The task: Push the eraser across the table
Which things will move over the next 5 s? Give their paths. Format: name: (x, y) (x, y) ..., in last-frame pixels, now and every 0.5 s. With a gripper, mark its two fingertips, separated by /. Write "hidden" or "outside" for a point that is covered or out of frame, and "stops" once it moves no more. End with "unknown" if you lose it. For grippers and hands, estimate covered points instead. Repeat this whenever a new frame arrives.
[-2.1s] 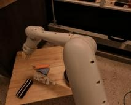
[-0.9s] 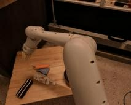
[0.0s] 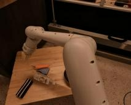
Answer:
robot's right gripper: (23, 60)/(24, 59) (20, 61)/(21, 60) (15, 67)/(16, 66) (14, 72)/(15, 71) (12, 76)/(13, 76) (14, 79)/(14, 79) (15, 81)/(16, 81) (16, 83)/(17, 82) (17, 83)/(18, 83) (16, 85)/(17, 85) (16, 88)/(17, 87)

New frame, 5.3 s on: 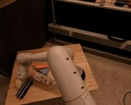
black striped eraser: (24, 89) (24, 89) (24, 89) (24, 89) (26, 90) (27, 90) (29, 91) (31, 92) (33, 92) (35, 93) (37, 93)
robot's right gripper: (16, 89)/(17, 88) (16, 88)/(17, 87) (15, 87)/(16, 86) (16, 88)/(17, 87) (18, 89)/(19, 88) (19, 90)/(20, 89) (20, 91)/(21, 90) (23, 91)/(24, 90) (25, 91)/(26, 91) (27, 92)/(28, 91) (30, 94)/(31, 93)

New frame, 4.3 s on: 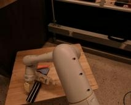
black striped eraser: (34, 92) (36, 93) (37, 93) (37, 93) (37, 94) (38, 94) (38, 95) (40, 95) (43, 94) (47, 92) (49, 91)
clear plastic bottle: (44, 79) (44, 79) (44, 79) (44, 79) (44, 79) (44, 79) (45, 79) (45, 79) (45, 78) (46, 78) (46, 77)
robot's right gripper: (26, 92)/(27, 91) (29, 93)/(30, 92) (31, 94)/(32, 93) (30, 92)/(31, 91) (25, 90)/(25, 90) (26, 93)/(27, 92) (29, 97)/(30, 96) (31, 99)/(32, 98) (34, 96)/(35, 95) (38, 95)/(39, 94) (43, 93)/(44, 92)

